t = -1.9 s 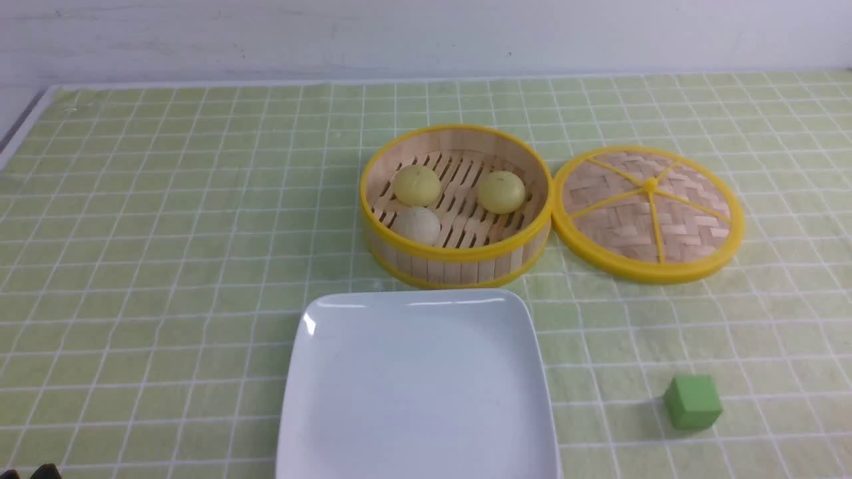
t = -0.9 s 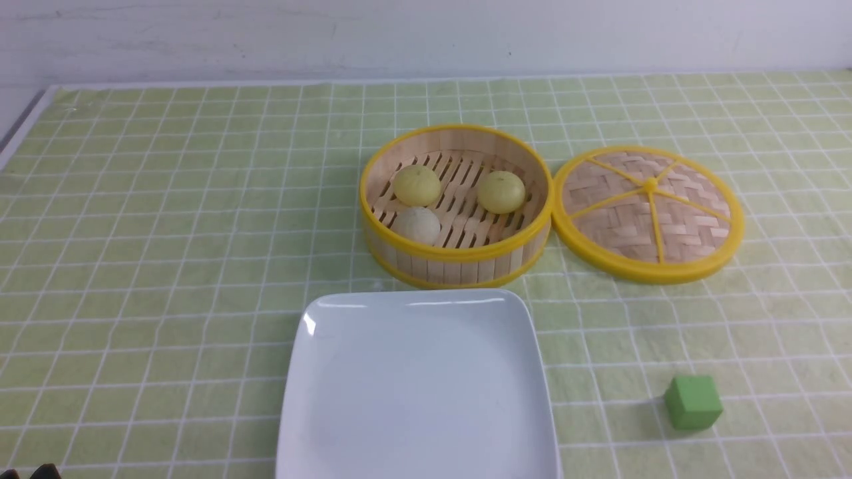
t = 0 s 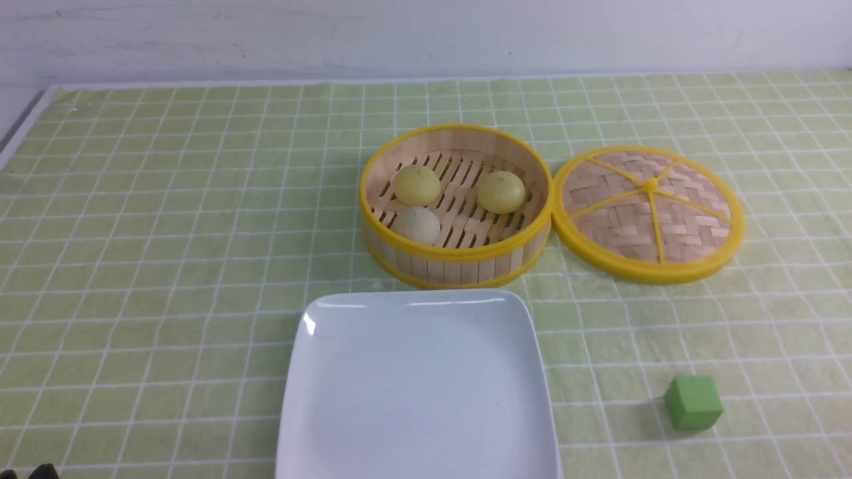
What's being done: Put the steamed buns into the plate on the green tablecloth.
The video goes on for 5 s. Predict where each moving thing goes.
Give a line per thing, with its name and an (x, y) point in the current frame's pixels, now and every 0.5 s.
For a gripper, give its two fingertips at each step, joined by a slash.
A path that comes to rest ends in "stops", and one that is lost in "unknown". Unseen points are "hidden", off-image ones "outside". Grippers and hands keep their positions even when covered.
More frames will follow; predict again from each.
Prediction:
yellow steamed bun: (501, 192) (501, 192) (501, 192) (501, 192) (501, 192) (505, 182) (517, 159) (522, 160) (504, 254) (486, 347) (486, 347)
robot's left gripper: outside outside/(104, 474) (56, 452)/(63, 443) outside outside (205, 449)/(218, 445) (199, 440)/(227, 432) (200, 436)/(228, 427) (204, 424)/(231, 413) (203, 411)/(218, 405) (341, 277)/(343, 277)
robot's right gripper: outside outside outside outside (660, 398)/(661, 398) (498, 198)/(519, 195) (491, 193)/(517, 186) (516, 123)/(519, 123) (464, 337)/(493, 328) (577, 212)/(579, 211) (752, 427)/(753, 427)

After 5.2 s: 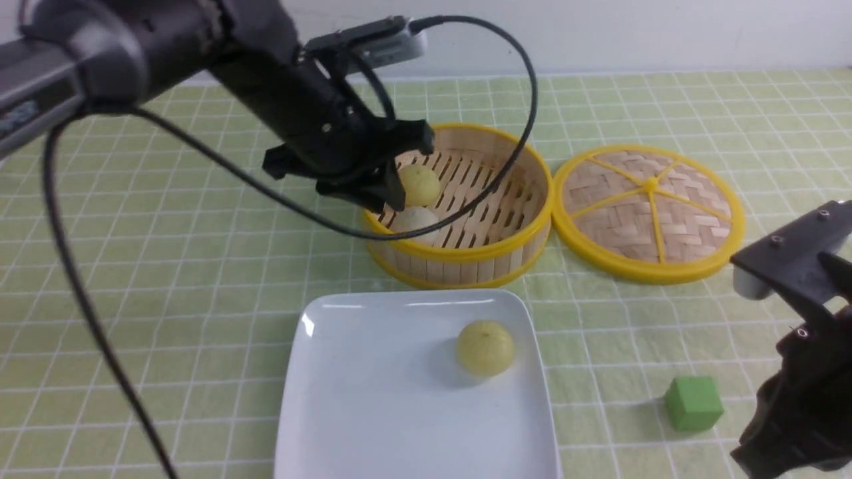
white steamed bun: (417, 228) (417, 228) (415, 274) (414, 321) (413, 367) (412, 365) (410, 365) (410, 365) (410, 365) (410, 365) hidden
yellow steamed bun: (417, 186) hidden hidden hidden (417, 186) (417, 186) (417, 186) (417, 168) (414, 153) (395, 391) (382, 438)
robot's left gripper: (384, 207)/(401, 205) (402, 218)/(434, 218) (406, 157)/(408, 157) (377, 260)/(382, 260) (389, 306)/(431, 308) (415, 129)/(415, 129) (393, 163)/(421, 162) (406, 188)/(429, 187) (408, 21)/(411, 21) (394, 413)/(398, 414) (377, 426)/(418, 429)
robot's right gripper: (755, 449)/(755, 449) (725, 433)/(726, 433) (709, 419)/(711, 417) (713, 415)/(716, 413) (707, 407)/(711, 404) (692, 390)/(699, 385) (690, 388)/(699, 383) (684, 380)/(694, 375) (686, 376)/(695, 370) (690, 379)/(699, 373) (851, 429)/outside

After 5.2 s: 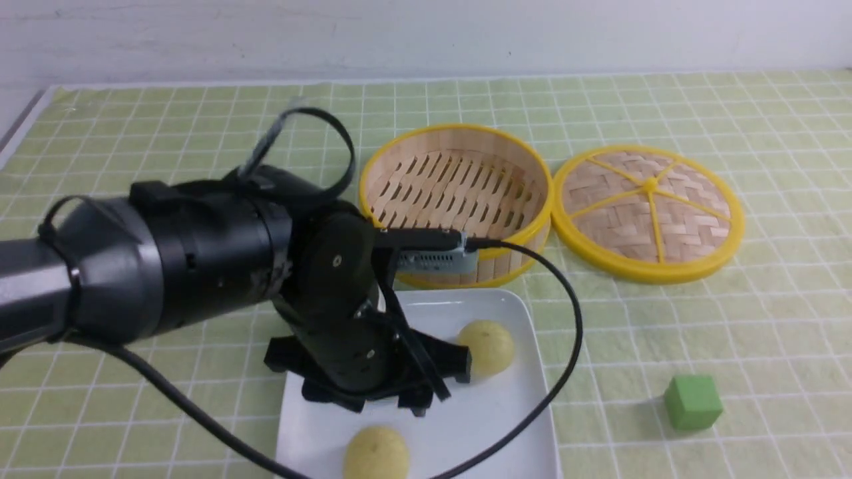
robot's left gripper: (366, 402)/(421, 407) (363, 385)/(402, 391) (374, 385)/(389, 387) (361, 389)/(377, 392) (339, 357)/(351, 360) (243, 289)/(244, 289) (161, 270)/(161, 270) (176, 325)/(179, 326) (70, 440)/(73, 440) outside outside

